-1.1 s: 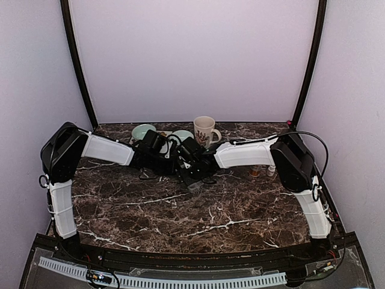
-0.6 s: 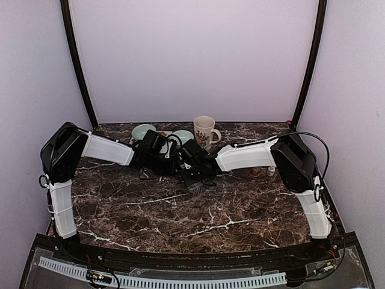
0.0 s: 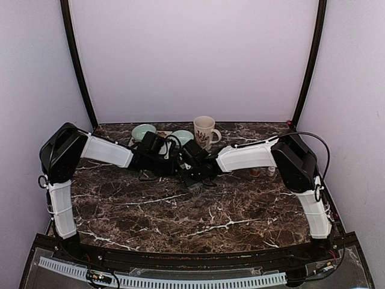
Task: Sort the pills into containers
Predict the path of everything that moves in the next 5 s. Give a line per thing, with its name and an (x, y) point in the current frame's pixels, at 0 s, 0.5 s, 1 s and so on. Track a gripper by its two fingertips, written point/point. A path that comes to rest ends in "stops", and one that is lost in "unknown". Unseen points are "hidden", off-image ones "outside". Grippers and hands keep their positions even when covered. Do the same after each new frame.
robot's left gripper: (180, 171)/(181, 171) (178, 171)/(180, 171) (178, 171)/(180, 171) (178, 171)/(180, 171) (178, 171)/(180, 171) (178, 171)/(180, 171) (178, 171)/(180, 171) (178, 171)/(180, 171) (179, 172)/(181, 171) (178, 172)/(181, 171) (175, 165)/(180, 164)
robot's right gripper: (182, 180)/(196, 174) (183, 182)/(197, 175) (184, 185)/(203, 175) (188, 184)/(207, 174) (189, 184)/(208, 174) (191, 189)/(209, 180) (196, 186)/(214, 177) (200, 181)/(219, 173) (201, 178)/(220, 170) (201, 177)/(220, 169) (201, 171)/(221, 164)

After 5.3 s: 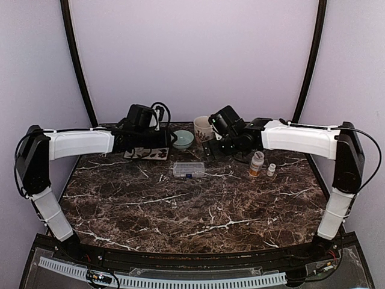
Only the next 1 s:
robot's left gripper: (168, 139)/(176, 138) (125, 114)/(145, 113) (102, 133)/(120, 132)
robot's right gripper: (207, 152)/(228, 144) (259, 124)/(283, 123) (297, 129)/(319, 134)

